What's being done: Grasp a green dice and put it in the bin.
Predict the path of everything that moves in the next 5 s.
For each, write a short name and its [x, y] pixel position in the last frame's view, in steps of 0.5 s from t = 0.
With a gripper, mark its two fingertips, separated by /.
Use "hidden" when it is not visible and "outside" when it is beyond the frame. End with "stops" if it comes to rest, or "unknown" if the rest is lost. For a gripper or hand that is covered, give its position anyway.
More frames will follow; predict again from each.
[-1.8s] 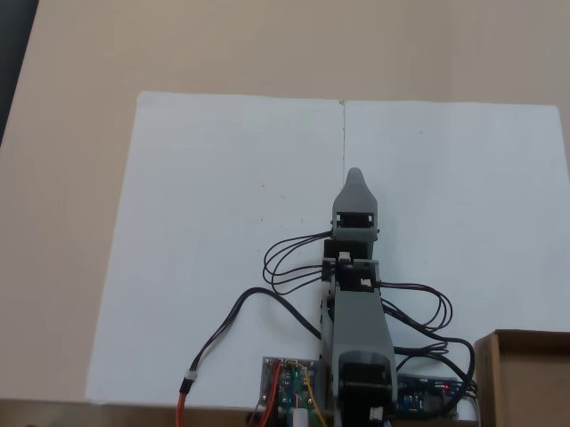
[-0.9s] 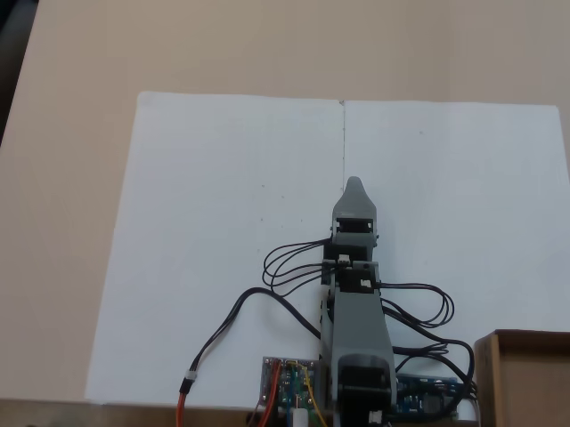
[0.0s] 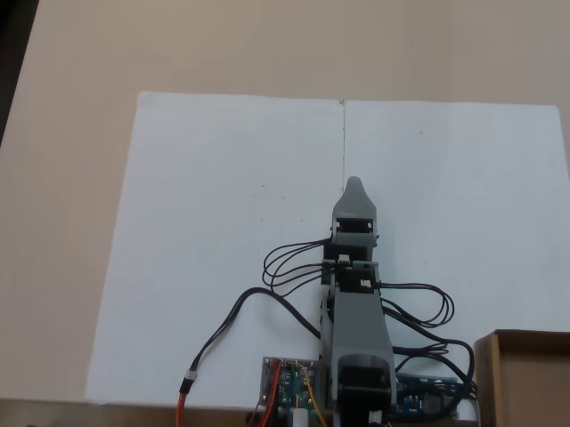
grey robot gripper: [354, 177]/[354, 183] [354, 177]/[354, 183] [346, 177]/[346, 183] [346, 177]/[346, 183] [346, 177]/[346, 183] [346, 177]/[346, 183] [351, 176]/[351, 183] [354, 176]/[354, 186] [332, 186]/[337, 217] [312, 173]/[320, 218] [300, 140]/[310, 187]

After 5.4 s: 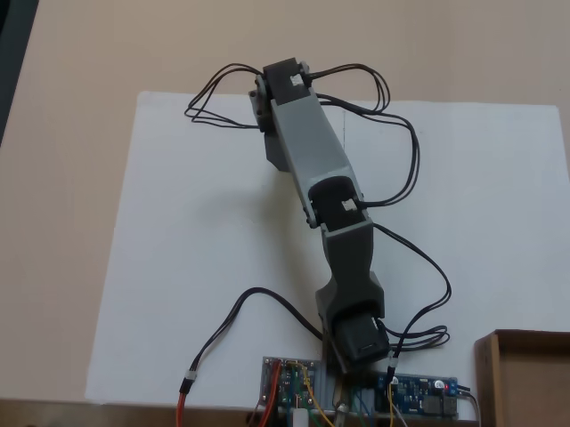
green dice: hidden hidden hidden hidden [303, 157] hidden hidden [536, 413] [520, 422] stops
grey robot gripper: [290, 114]/[301, 162] [276, 134]/[290, 177] [298, 126]/[306, 169] [301, 141]/[306, 169] [307, 143]/[311, 167] [393, 125]/[387, 149] [558, 259]/[537, 266] [558, 412]/[522, 398] [566, 270]/[537, 276] [469, 224]/[454, 234] [386, 186]/[384, 197]

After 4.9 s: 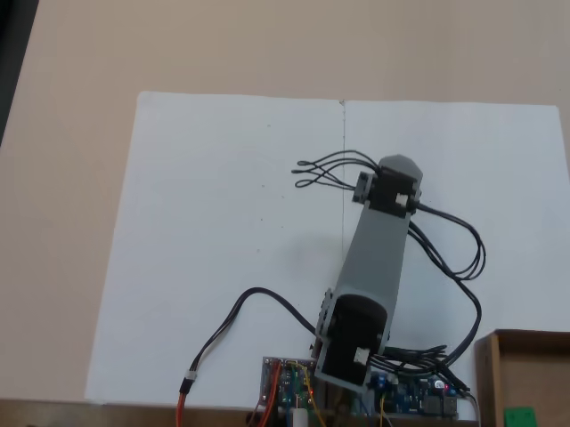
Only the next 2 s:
grey robot gripper: [391, 188]/[388, 200] [368, 178]/[367, 185] [369, 161]/[369, 169] [371, 145]/[370, 153] [372, 132]/[371, 141]

